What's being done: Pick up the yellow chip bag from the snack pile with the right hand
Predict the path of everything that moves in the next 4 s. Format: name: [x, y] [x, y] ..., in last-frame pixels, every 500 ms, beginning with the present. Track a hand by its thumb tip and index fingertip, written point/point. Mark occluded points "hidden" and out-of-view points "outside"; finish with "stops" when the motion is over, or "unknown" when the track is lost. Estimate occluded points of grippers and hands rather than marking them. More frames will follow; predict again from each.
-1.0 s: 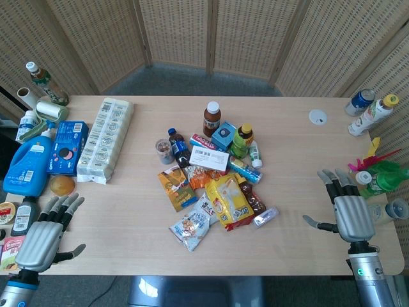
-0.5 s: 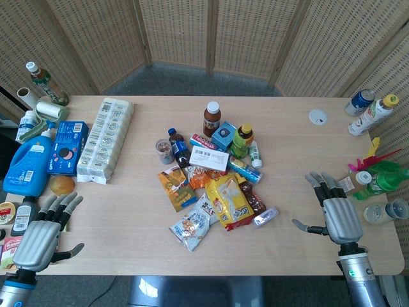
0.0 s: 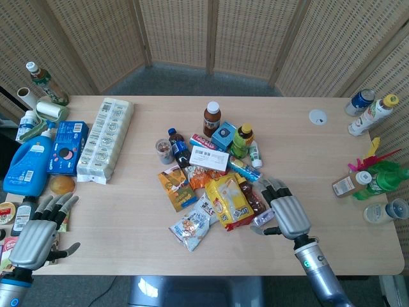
yellow chip bag: [229, 201] [229, 201] [231, 199] [241, 188] [246, 185] [246, 185] [252, 183] [262, 166] [269, 147]
small white bottle with green label: [255, 154] [255, 154] [256, 153] [264, 147] [287, 132] [306, 123] [308, 122] [301, 126] [298, 129]
brown drink bottle with red label: [251, 196] [251, 196] [253, 192] [262, 180] [268, 174] [268, 173] [272, 177] [274, 179] [275, 180]
green bottle with yellow cap: [242, 141] [242, 141] [242, 140] [246, 136] [248, 132] stops
left robot hand: [79, 244]/[78, 197] [82, 240]/[81, 194] [82, 240]/[81, 193] [81, 240]/[79, 193] [83, 239]/[81, 193] [78, 241]/[75, 194] [77, 242]/[73, 195] [75, 244]/[71, 197] [73, 246]/[68, 200]
right robot hand: [251, 227]/[255, 182] [224, 223]/[228, 182] [229, 217]/[234, 177] [242, 206]/[251, 171] [249, 206]/[256, 170] [249, 204]/[254, 171] [257, 200]/[259, 168] [270, 187]/[275, 152] [279, 175]/[287, 134]

